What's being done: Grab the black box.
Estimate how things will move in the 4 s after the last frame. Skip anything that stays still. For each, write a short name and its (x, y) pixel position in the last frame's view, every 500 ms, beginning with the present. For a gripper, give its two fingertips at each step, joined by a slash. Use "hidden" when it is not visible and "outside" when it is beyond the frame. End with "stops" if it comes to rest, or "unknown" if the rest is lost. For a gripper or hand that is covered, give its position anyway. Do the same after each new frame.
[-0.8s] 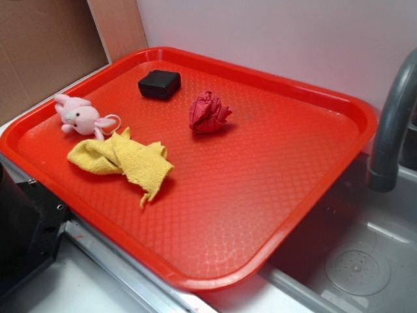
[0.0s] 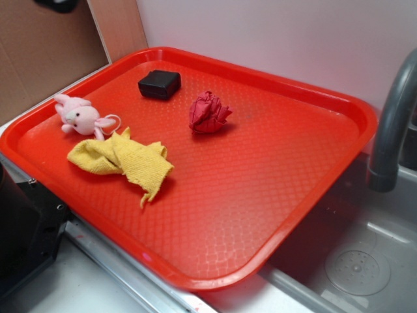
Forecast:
black box: (160, 85) (160, 85) (160, 85) (160, 85) (156, 82) (155, 81) (154, 80) (151, 67) (132, 41)
robot's right gripper: outside/(69, 6) (86, 13)/(127, 20) (115, 46)/(156, 47) (140, 63)/(179, 66) (146, 78)/(184, 83) (149, 86)/(185, 92) (150, 88)/(177, 92) (151, 91)/(172, 98) (140, 49)/(160, 56)

